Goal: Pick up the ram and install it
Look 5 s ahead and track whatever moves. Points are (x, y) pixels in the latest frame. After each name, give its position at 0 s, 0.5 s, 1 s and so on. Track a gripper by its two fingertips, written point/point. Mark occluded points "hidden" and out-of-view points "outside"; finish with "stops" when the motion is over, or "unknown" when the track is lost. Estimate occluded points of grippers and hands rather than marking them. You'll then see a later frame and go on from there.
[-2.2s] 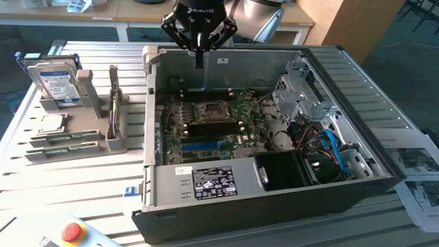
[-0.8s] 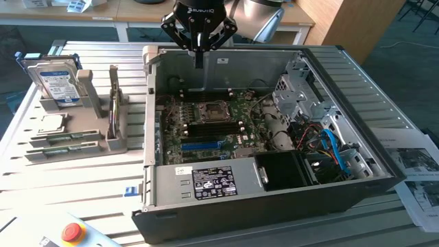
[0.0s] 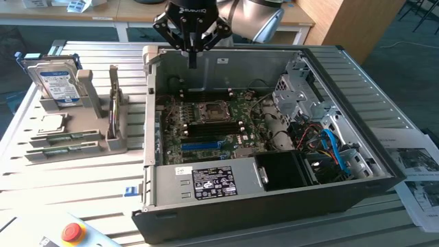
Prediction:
gripper: (193, 66)/(192, 66) (184, 66)/(183, 66) (174, 66)/(174, 66) (165, 67)/(165, 67) (154, 67)/(154, 67) (143, 67)/(143, 67) (132, 67)/(132, 67) (120, 68)/(120, 68) (109, 68)/(109, 68) (100, 68)/(100, 68) (89, 69)/(89, 69)

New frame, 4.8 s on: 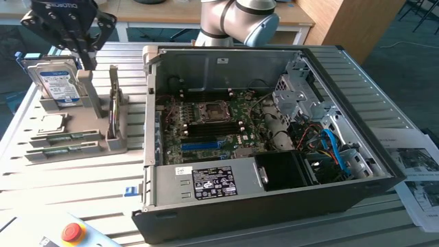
gripper: (93, 68)/(93, 68) (82, 69)/(82, 69) (71, 69)/(71, 69) (60, 69)/(60, 69) (49, 70)/(49, 70) (46, 70)/(46, 70) (41, 70)/(41, 70) (35, 70)/(34, 70) (35, 70)/(34, 70) (36, 67)/(36, 67) (37, 64)/(37, 64)

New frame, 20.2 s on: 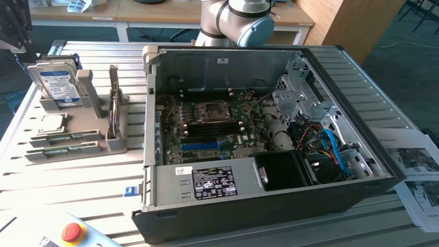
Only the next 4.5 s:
gripper: (33, 63)/(33, 63) (33, 63)/(33, 63) (33, 63)/(33, 63) (33, 63)/(33, 63) (33, 63)/(33, 63) (33, 63)/(33, 63) (33, 63)/(33, 63) (34, 65)/(34, 65) (36, 69)/(36, 69) (38, 73)/(38, 73)

